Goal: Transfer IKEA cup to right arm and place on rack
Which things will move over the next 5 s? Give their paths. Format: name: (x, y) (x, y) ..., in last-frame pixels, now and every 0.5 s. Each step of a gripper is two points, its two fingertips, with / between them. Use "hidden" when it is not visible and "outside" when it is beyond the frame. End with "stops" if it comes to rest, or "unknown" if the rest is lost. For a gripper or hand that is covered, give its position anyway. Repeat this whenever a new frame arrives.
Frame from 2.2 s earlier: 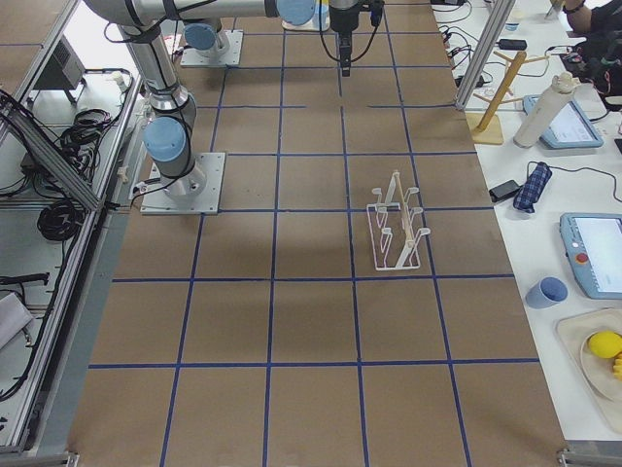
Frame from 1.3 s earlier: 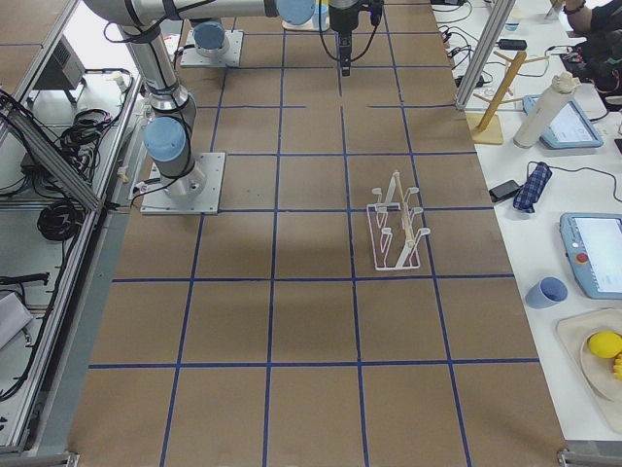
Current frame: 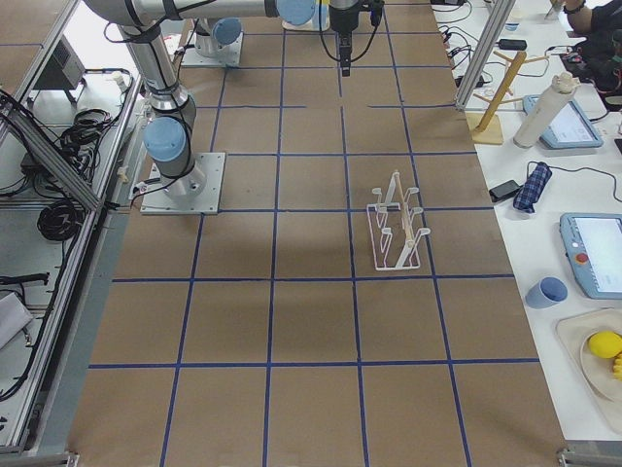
black robot gripper: (346, 77)/(345, 70) (346, 77)/(345, 70) (346, 77)/(345, 70) (346, 77)/(345, 70) (346, 77)/(345, 70) (345, 76)/(345, 70) (345, 76)/(345, 70) (345, 76)/(345, 69) (342, 78)/(342, 71) (338, 79)/(338, 73) (329, 72)/(330, 66)

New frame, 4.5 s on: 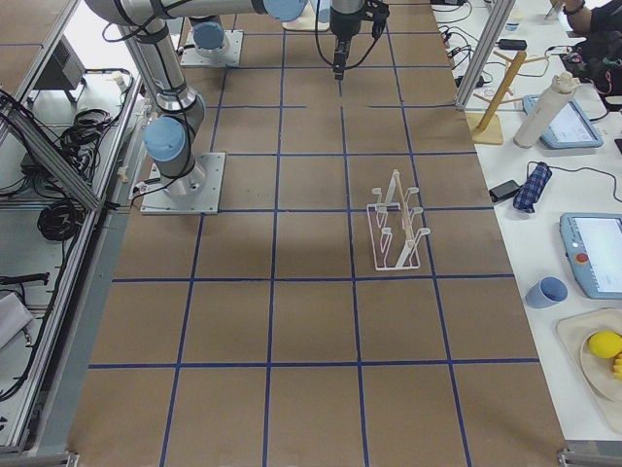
black robot gripper: (338, 80)/(338, 73) (329, 73)/(330, 66) (320, 66)/(322, 59) (314, 60)/(316, 53) (311, 55)/(312, 47) (307, 51)/(308, 42) (313, 42)/(314, 33) (319, 34)/(320, 25) (323, 30)/(324, 22) stops

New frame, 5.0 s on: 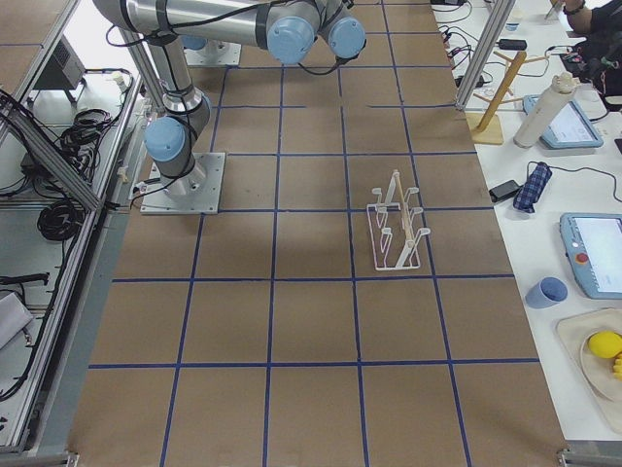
light blue cup: hidden hidden hidden hidden hidden (328, 120) (347, 139) (361, 159) (375, 180) (378, 185) (379, 189)
black robot gripper: (324, 29)/(325, 21) (327, 32)/(328, 24) (331, 34)/(332, 27) (331, 59)/(332, 51) (331, 90)/(332, 82) (331, 120)/(331, 113) (350, 139)/(350, 131) (364, 159)/(364, 151) (378, 180)/(377, 171) (381, 185)/(381, 176) (381, 187)/(381, 178)

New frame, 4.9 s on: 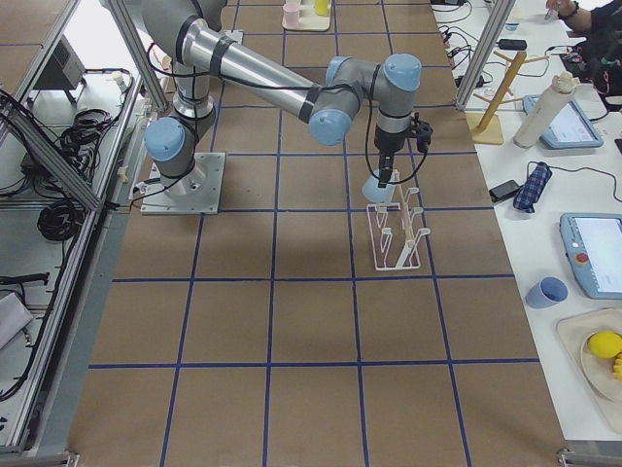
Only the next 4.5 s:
light blue cup: (379, 188) (378, 192) (377, 196) stops
black robot gripper: (382, 188)/(382, 179) (379, 184)/(379, 176) (377, 181)/(377, 172) (361, 164)/(361, 156) (335, 131)/(335, 125) (335, 97)/(335, 90) (334, 74)/(334, 68) (332, 71)/(333, 65) stops

